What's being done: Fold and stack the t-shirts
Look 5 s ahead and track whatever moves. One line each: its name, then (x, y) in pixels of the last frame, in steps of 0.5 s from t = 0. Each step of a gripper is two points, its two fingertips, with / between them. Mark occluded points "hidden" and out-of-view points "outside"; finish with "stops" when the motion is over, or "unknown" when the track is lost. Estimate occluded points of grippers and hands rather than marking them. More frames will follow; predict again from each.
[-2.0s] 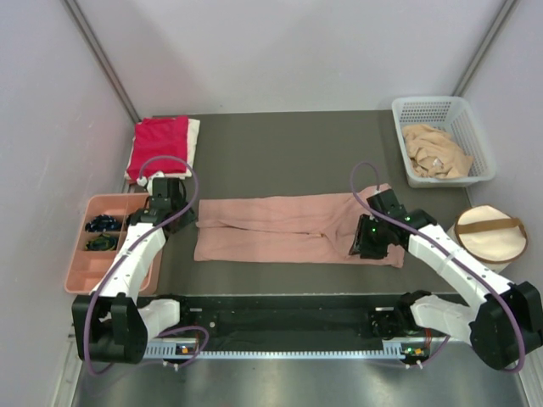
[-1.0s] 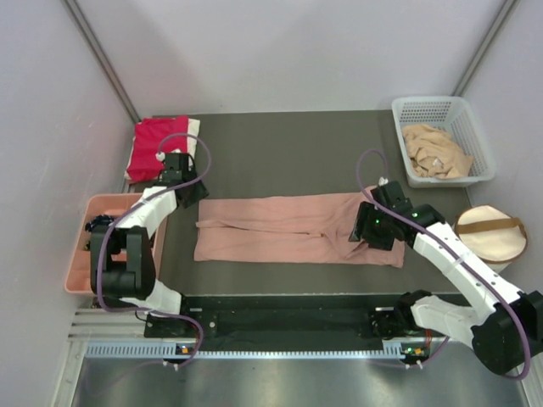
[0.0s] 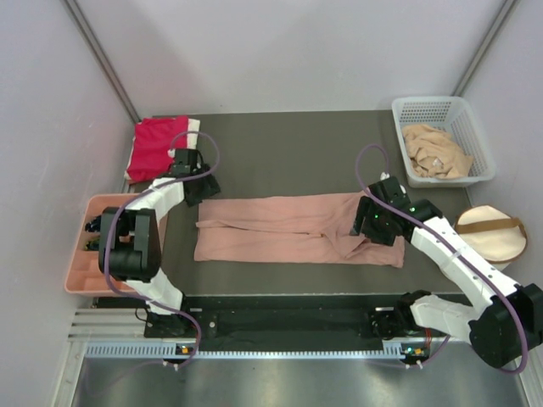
dusty pink t-shirt: (300, 228) (300, 228) (300, 228) (300, 228) (300, 227) (301, 225) (302, 220) (275, 192) (254, 187) (249, 188) (243, 189)
robot's left gripper: (203, 200)/(220, 192) (268, 169)/(290, 171) (311, 189)/(330, 198) (327, 186)/(345, 197) (338, 189)/(354, 201) (345, 201)/(345, 201) (345, 188)/(345, 188) (269, 143)/(269, 143) (250, 140)/(250, 140) (244, 143)/(244, 143) (234, 145)/(234, 145)
robot's right gripper: (352, 233)/(371, 239) (354, 224)/(382, 234) (362, 226)/(390, 237) (365, 233)/(394, 244) (366, 235)/(395, 246) (367, 237)/(396, 248) (366, 243)/(395, 255) (364, 245)/(392, 257) (330, 242)/(355, 253) (266, 228)/(287, 235) (254, 226)/(267, 232)

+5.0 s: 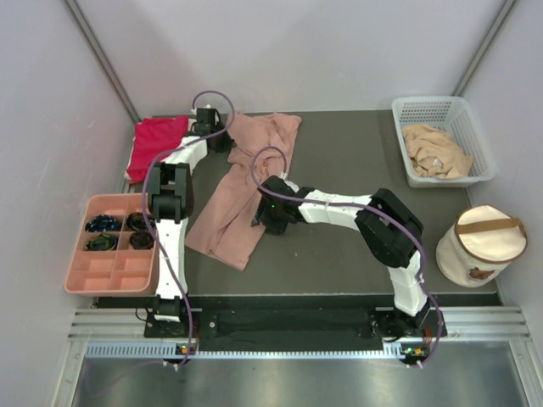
dusty pink t-shirt: (243, 189) (245, 192) (271, 210) (287, 218) (290, 219) (290, 219) (290, 219) (290, 219) (290, 217) (291, 212) (294, 207)
robot's left gripper: (234, 146)/(234, 146) (233, 147)/(233, 147) (251, 165)/(255, 163) (263, 174)/(266, 172) (264, 167)/(266, 166) (266, 164)/(267, 163) (266, 164)/(268, 163) (267, 164)/(268, 163) (267, 164)/(269, 163) (270, 158)/(271, 158) (259, 157)/(277, 147)
robot's right gripper: (253, 226)/(266, 231) (265, 235)/(265, 235) (302, 254)/(302, 254) (327, 260)/(327, 260) (324, 261)/(343, 263) (329, 232)/(352, 240) (316, 189)/(334, 200) (315, 170)/(331, 181) (319, 170)/(319, 170) (322, 161)/(322, 161) (326, 154)/(338, 161)

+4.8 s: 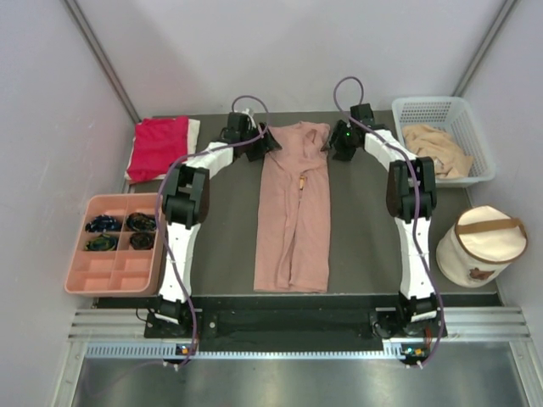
robot's left gripper: (265, 156)/(279, 148) (247, 167)/(267, 157) (239, 195)/(260, 185) (238, 199)/(258, 189) (238, 199)/(259, 189) (238, 199)/(259, 189) (238, 199)/(259, 189) (237, 201)/(258, 190) (236, 207)/(257, 196) (238, 250)/(260, 242) (236, 275)/(258, 266)
robot's right gripper: (322, 151)/(333, 158) (326, 140)/(340, 143) (312, 147)/(324, 147) (308, 151)/(319, 151) (311, 152)/(314, 152) (315, 157)/(315, 157) (321, 154)/(321, 154) (325, 158)/(332, 158) (334, 166)/(352, 169) (321, 231)/(340, 235) (319, 268)/(338, 273)

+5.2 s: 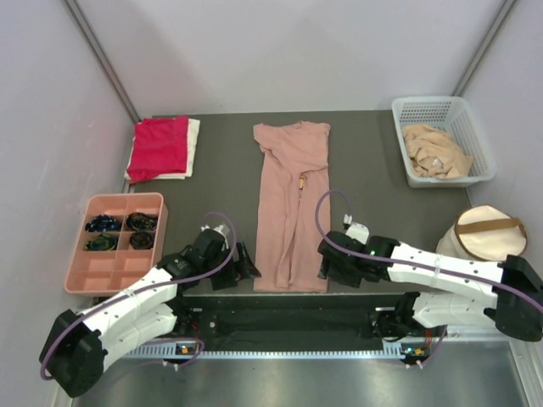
robot's left gripper: (237, 283)/(259, 275) (237, 281)/(259, 273) (234, 283)/(257, 274) (233, 283)/(256, 273) (232, 282)/(255, 272) (233, 282)/(256, 273) (233, 282)/(256, 272) (241, 280)/(261, 272) (253, 283)/(264, 280) stops
robot's right gripper: (320, 274)/(338, 279) (279, 265)/(294, 265) (277, 271)/(290, 271) (275, 276)/(286, 275) (279, 277)/(279, 277) (292, 271)/(292, 271) (304, 277)/(314, 278) (325, 282)/(337, 283) (329, 282)/(341, 284) (333, 283)/(346, 286) (331, 288)/(344, 291)

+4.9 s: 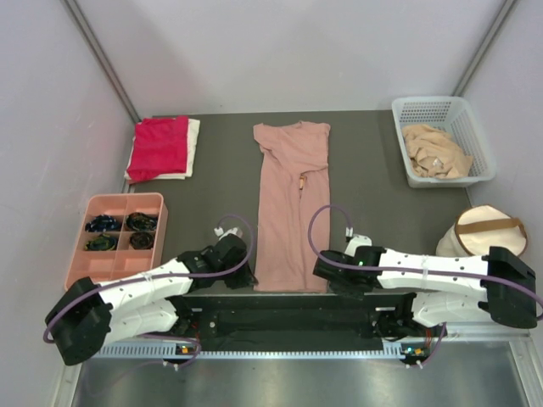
dusty pink t-shirt: (294, 207) (292, 208) (290, 209) (289, 210) (289, 211) (289, 208) (291, 198) (290, 188) (291, 181) (291, 179) (291, 177)
robot's left gripper: (256, 282)/(256, 282) (255, 282)/(255, 282) (251, 285)/(251, 285) (249, 287)/(249, 287) (248, 287)/(248, 287) (253, 276)/(253, 276) (264, 252)/(264, 252) (272, 211)/(272, 211) (270, 187)/(270, 187) (271, 182)/(271, 182) (267, 176)/(267, 176)
robot's right gripper: (335, 288)/(347, 291) (321, 283)/(339, 289) (316, 284)/(334, 290) (309, 283)/(324, 288) (307, 286)/(312, 288) (310, 283)/(310, 283) (312, 259)/(312, 259) (310, 224)/(310, 224) (309, 195)/(309, 195) (313, 188)/(313, 188) (317, 179)/(317, 179)

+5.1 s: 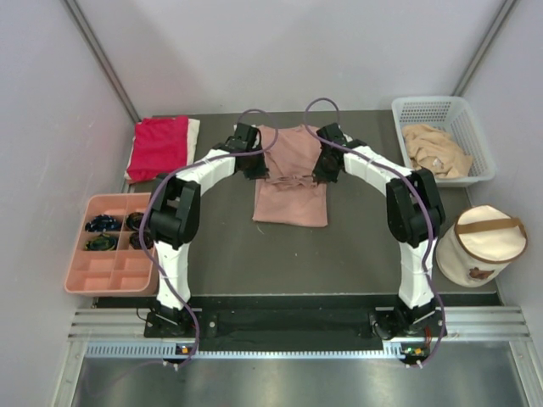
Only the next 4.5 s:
dusty pink t-shirt: (291, 176) (291, 176) (291, 176) (291, 176) (291, 176) (291, 176) (290, 179) (286, 188) (286, 199) (285, 209)
robot's left gripper: (267, 176)/(267, 176) (255, 162)/(265, 159) (235, 186)/(259, 178) (235, 216)/(257, 207) (249, 219)/(268, 213) (251, 222)/(264, 218) (257, 223)/(257, 223) (250, 240)/(250, 240) (245, 257)/(245, 257) (244, 238)/(244, 238)
robot's right gripper: (317, 181)/(317, 181) (327, 171)/(340, 176) (336, 192)/(354, 199) (320, 208)/(340, 217) (319, 212)/(337, 221) (319, 216)/(331, 222) (319, 222)/(319, 222) (323, 235)/(323, 235) (325, 260)/(325, 260) (325, 234)/(325, 234)

